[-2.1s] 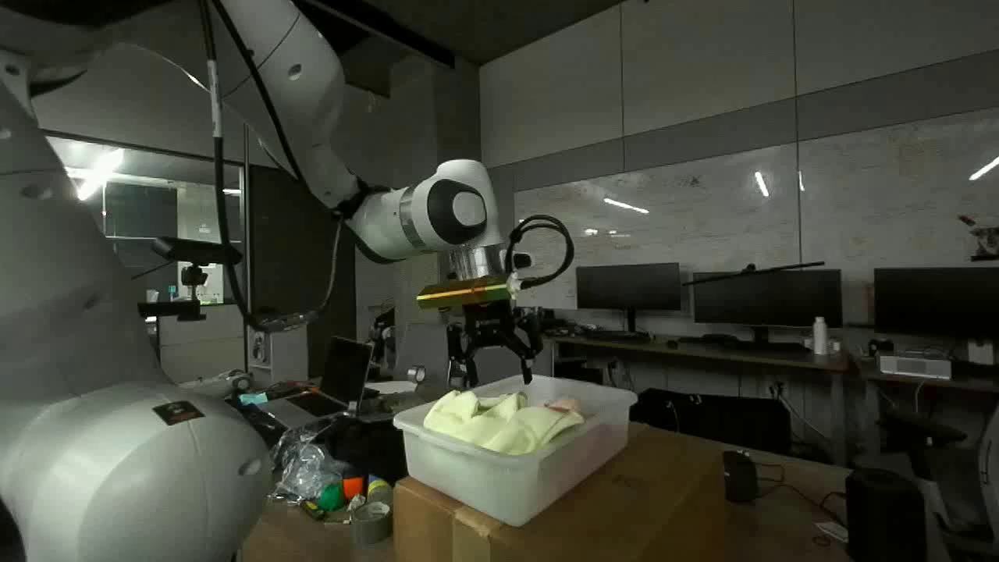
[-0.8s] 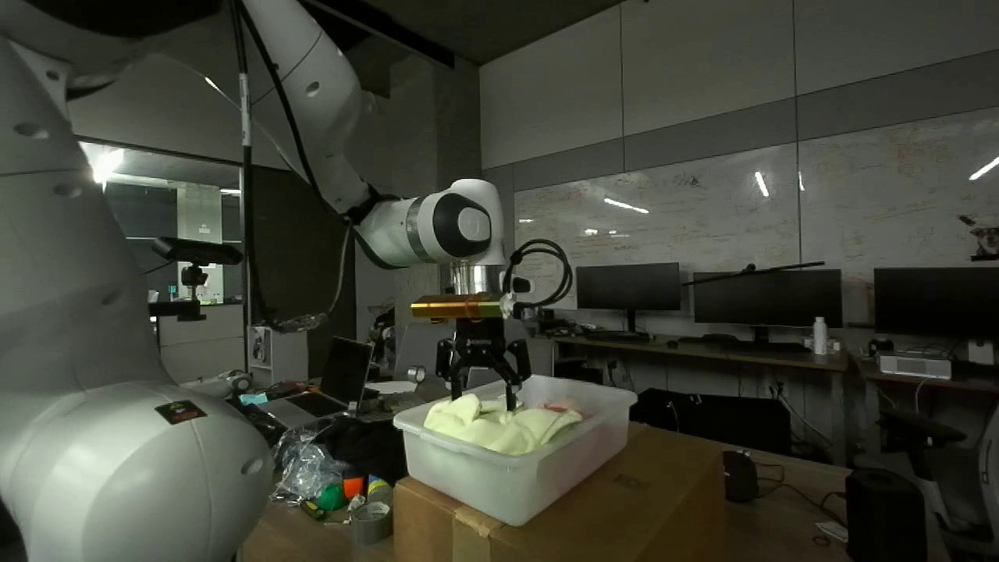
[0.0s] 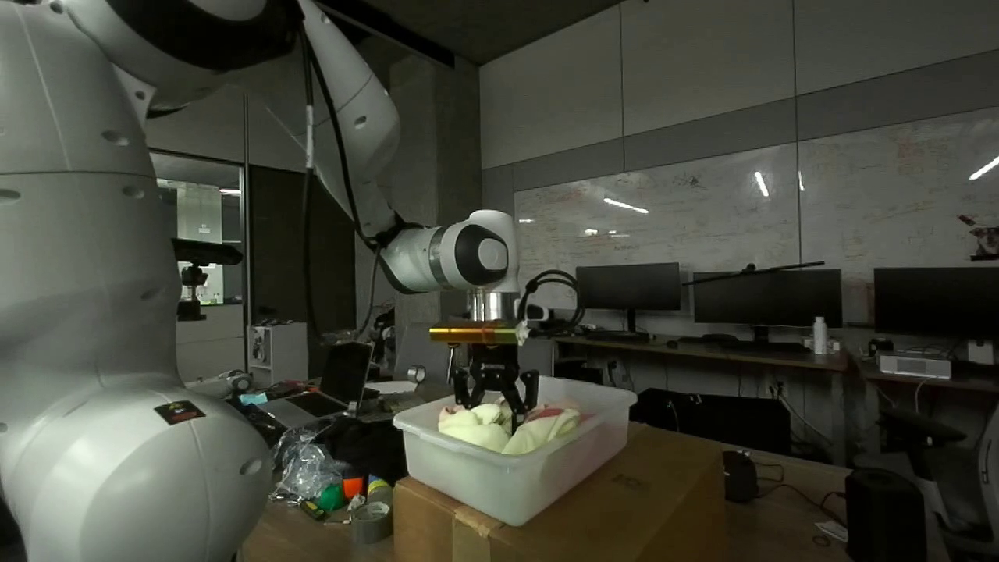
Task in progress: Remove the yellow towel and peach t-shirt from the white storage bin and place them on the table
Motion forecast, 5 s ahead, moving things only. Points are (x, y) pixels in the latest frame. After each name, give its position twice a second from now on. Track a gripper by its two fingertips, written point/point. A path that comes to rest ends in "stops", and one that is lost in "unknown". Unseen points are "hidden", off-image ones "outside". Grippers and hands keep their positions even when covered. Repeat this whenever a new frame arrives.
yellow towel: (504, 429) (507, 429) (518, 414) (533, 392) (536, 357) (527, 327) (483, 330) (428, 347) (406, 350) (385, 391) (370, 531)
gripper: (518, 436)/(479, 433) (508, 434)/(497, 433) (520, 407)/(515, 407) (537, 355)/(532, 356) (533, 298)/(529, 299) (524, 264)/(520, 266) (468, 282)/(465, 284) (409, 294)/(405, 296) (382, 298)/(379, 299) (391, 301)/(380, 305) (426, 295)/(394, 308)

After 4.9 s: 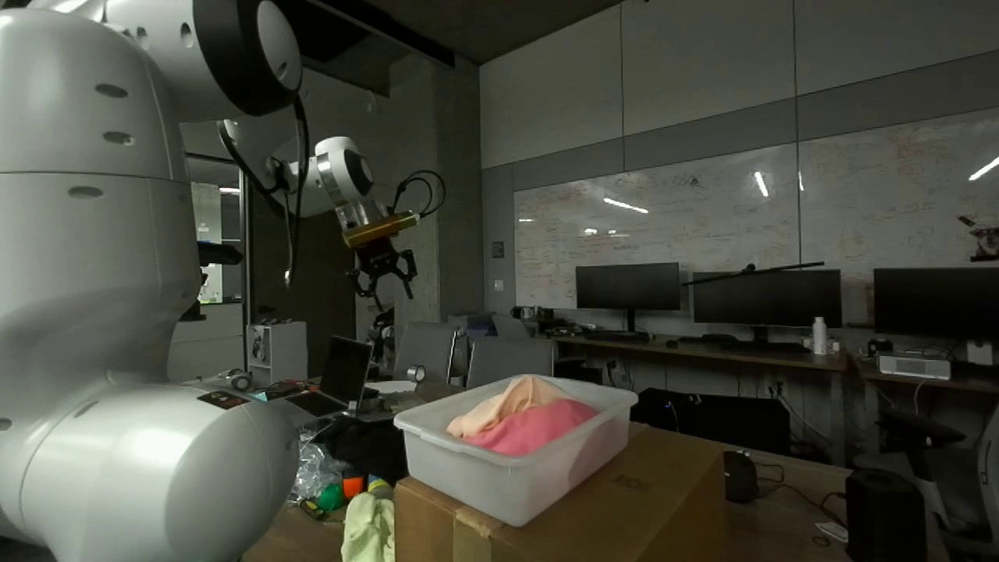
gripper: (410, 297)/(384, 309) (476, 298)/(438, 313) (500, 330)/(459, 338) (506, 351)/(464, 355) (504, 373)/(458, 376) (524, 373)/(477, 383) (533, 380)/(487, 390) (544, 385)/(498, 394) (553, 391)/(508, 401) (543, 405)/(523, 410) (528, 411)/(524, 412)

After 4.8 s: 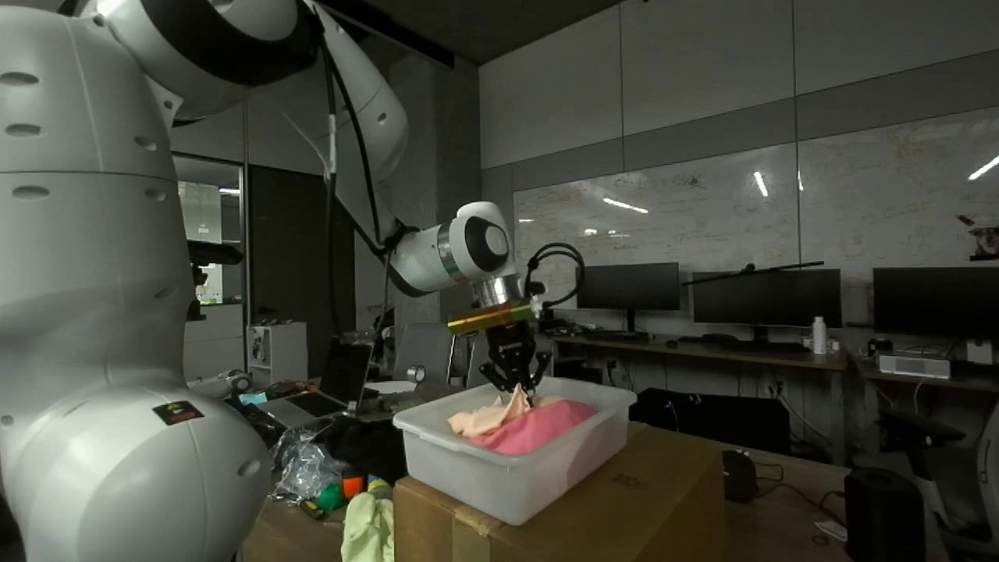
peach t-shirt: (506, 412) (507, 393) (509, 373) (504, 351) (470, 354) (429, 365) (417, 363) (406, 361) (393, 429) (379, 502) (376, 517)
gripper: (531, 411)/(527, 412) (529, 402)/(524, 402) (530, 344)/(526, 345) (510, 293)/(506, 295) (461, 290)/(458, 292) (409, 299)/(405, 301) (402, 299)/(399, 301) (388, 304)/(384, 306) (382, 303)/(379, 305) (394, 299)/(378, 307) (439, 291)/(404, 307)

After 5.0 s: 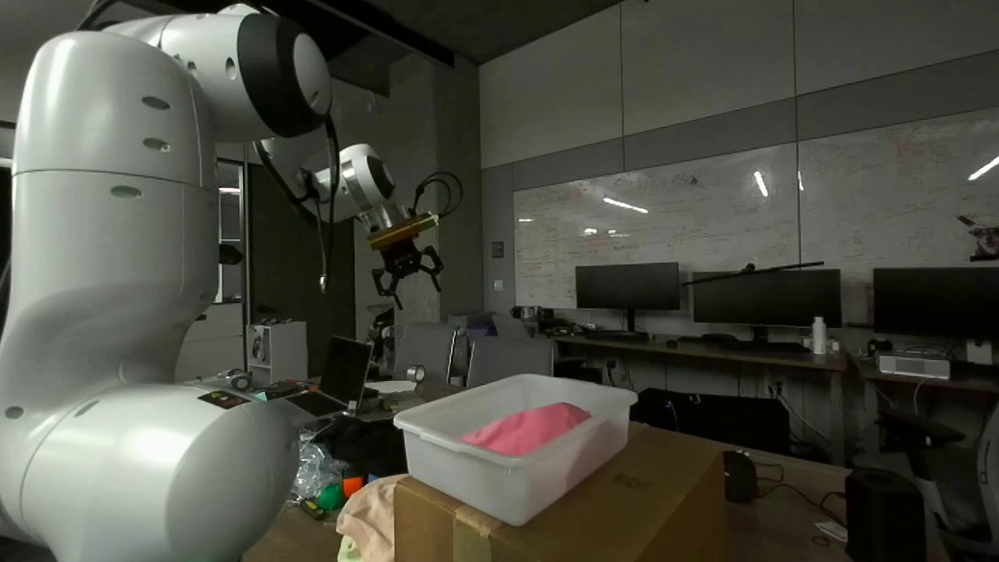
gripper: (439, 291)/(404, 307) (491, 306)/(453, 321) (516, 333)/(476, 344) (532, 361)/(490, 365) (537, 387)/(495, 383) (533, 405)/(493, 398) (528, 419)/(490, 410) (532, 429)/(495, 420) (544, 439)/(507, 430) (556, 449)/(520, 441) (549, 453)/(531, 449)

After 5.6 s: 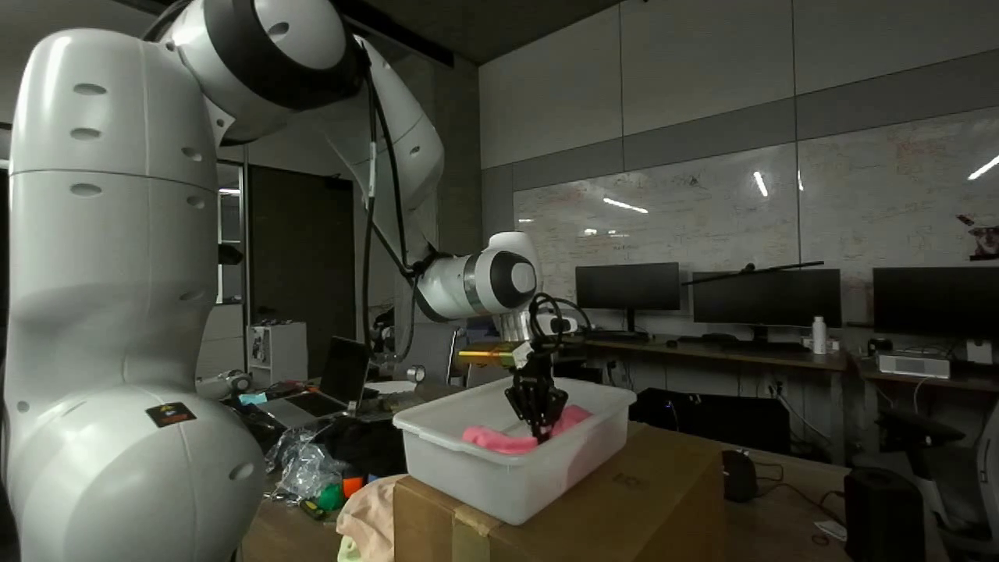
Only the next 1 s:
gripper: (546, 447)/(542, 446) (563, 394)/(559, 394) (564, 350)/(557, 351)

